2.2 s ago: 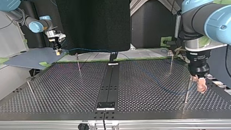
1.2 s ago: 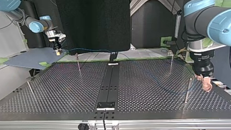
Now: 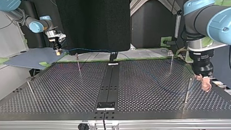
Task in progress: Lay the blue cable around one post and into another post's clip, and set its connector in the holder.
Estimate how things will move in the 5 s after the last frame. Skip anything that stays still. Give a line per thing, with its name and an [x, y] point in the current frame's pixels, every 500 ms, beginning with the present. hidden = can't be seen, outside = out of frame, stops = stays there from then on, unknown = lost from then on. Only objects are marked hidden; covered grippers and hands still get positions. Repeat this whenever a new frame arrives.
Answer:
robot's left gripper: [203, 78] [202, 78] [192, 77] [169, 69] [153, 63] [136, 60] [116, 59] [104, 52] [96, 43] [80, 35] [68, 26]

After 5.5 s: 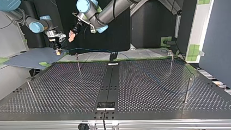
robot's left gripper: [72, 36] [78, 36] [87, 37] [84, 39] [84, 42] [84, 47] [86, 51] [85, 54] stops
robot's right gripper: [59, 52] [59, 52] [58, 52] [58, 52] [58, 53] [58, 53] [58, 53] [56, 52] [54, 54] stops

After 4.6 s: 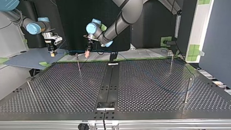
blue cable: [138, 69] [138, 69] [138, 69] [138, 70] [138, 70] [138, 70] [138, 71] [138, 71] [137, 73] stops
robot's left gripper: [87, 53] [86, 55] [87, 55] [89, 56] [89, 57] [91, 60] [92, 60] [92, 61] [94, 61] [94, 64] [94, 64]
robot's right gripper: [54, 54] [54, 55] [55, 53] [55, 54] [56, 54] [56, 55] [55, 58] [55, 59] [53, 62] [51, 63] [50, 64]

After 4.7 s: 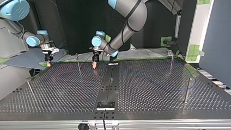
robot's left gripper: [95, 64] [93, 64] [92, 57] [94, 55] [93, 53] [92, 55] [92, 54] [88, 52] stops

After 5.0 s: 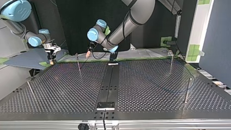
robot's left gripper: [89, 52] [90, 52] [90, 52] [89, 53] [92, 57] [98, 62] [103, 62] [112, 57] [127, 52] [144, 51] [153, 51]

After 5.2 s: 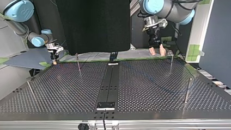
robot's left gripper: [157, 50] [167, 53] [180, 64] [197, 64] [206, 69] [204, 71] [192, 72] [194, 72] [198, 79] [198, 81] [196, 82]

